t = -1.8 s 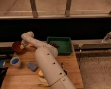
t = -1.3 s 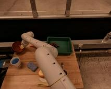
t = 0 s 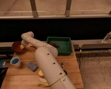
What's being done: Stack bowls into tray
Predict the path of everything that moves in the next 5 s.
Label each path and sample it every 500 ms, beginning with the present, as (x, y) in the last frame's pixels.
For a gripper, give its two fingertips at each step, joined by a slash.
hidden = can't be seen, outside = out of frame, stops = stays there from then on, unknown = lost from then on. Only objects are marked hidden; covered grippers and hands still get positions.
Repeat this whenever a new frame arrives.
red bowl: (18, 47) (18, 47) (18, 47) (18, 47) (18, 48) (18, 48) (18, 47) (19, 43) (25, 40) (31, 37) (34, 37)
robot's right gripper: (24, 48)/(24, 48) (24, 48)/(24, 48) (24, 48)/(24, 48) (24, 48)/(24, 48) (24, 48)/(24, 48) (23, 47)/(24, 46) (23, 45)/(23, 44) (22, 40)/(22, 39) (28, 37)/(29, 36) (36, 35)/(37, 34) (40, 35)/(41, 35)

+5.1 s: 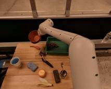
red bowl: (35, 37) (38, 36) (43, 35) (52, 35) (58, 35) (61, 37) (66, 40) (64, 42) (63, 43) (63, 43) (65, 45)
robot's right gripper: (40, 35)/(41, 35) (40, 35)/(41, 35) (47, 34)/(48, 34) (58, 36)/(59, 36) (63, 37)/(64, 37) (65, 38)/(65, 38) (71, 42)/(71, 42) (69, 43)/(70, 44) (66, 45)/(66, 45) (66, 45)/(70, 47) (65, 44)/(73, 48)

